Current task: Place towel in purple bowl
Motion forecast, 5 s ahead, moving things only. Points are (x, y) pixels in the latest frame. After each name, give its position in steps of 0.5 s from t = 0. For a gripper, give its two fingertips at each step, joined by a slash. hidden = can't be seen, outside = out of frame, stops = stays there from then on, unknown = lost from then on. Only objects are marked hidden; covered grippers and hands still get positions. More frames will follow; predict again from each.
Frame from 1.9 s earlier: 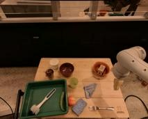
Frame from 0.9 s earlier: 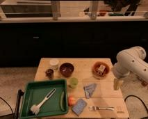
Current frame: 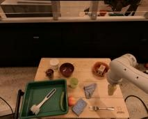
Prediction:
blue-gray towel: (90, 91) (90, 91) (90, 91) (90, 91) (90, 91) (90, 91) (90, 91) (90, 91) (89, 90) (88, 89) (87, 88)
robot's right gripper: (110, 92)/(105, 75) (106, 95)/(101, 78) (102, 98)/(98, 81) (100, 99)/(96, 82) (99, 99)/(94, 83) (99, 100)/(94, 84) (98, 98)/(93, 83) (97, 97)/(91, 82) (95, 95)/(89, 81) (95, 96)/(87, 82) (94, 96)/(87, 83)

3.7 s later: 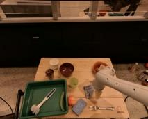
blue-gray towel: (90, 91) (89, 89) (88, 88) (87, 87) (86, 86) (85, 85) (85, 84) (84, 83) (83, 81) (82, 80) (81, 79)
robot's right gripper: (97, 96)/(90, 82) (95, 96)/(88, 82) (95, 96)/(87, 83) (95, 95)/(90, 85) (94, 91)/(93, 89) (93, 87)/(92, 86) (92, 84)/(91, 83) (90, 82)/(89, 80) (88, 80)/(87, 78) (85, 77)/(84, 75) (82, 75)/(81, 73)

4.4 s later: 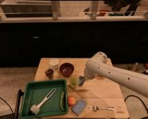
blue-gray towel: (82, 81) (81, 79) (80, 78) (78, 77) (77, 76) (76, 75) (74, 74) (73, 73) (72, 72) (70, 71) (69, 70)
robot's right gripper: (86, 78)/(85, 76) (83, 75)/(82, 74) (80, 73)/(79, 72) (79, 72)/(78, 71) (78, 72)/(77, 71) (77, 72)/(76, 71) (76, 72)/(75, 70) (75, 71)/(74, 69) (74, 70)/(73, 68) (73, 68)/(72, 67) (73, 67)/(72, 66)

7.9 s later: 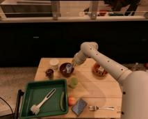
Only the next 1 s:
blue-gray towel: (69, 68) (64, 69) (65, 72)
robot's right gripper: (74, 68)/(70, 62) (71, 71)/(63, 59) (70, 71)/(62, 60)

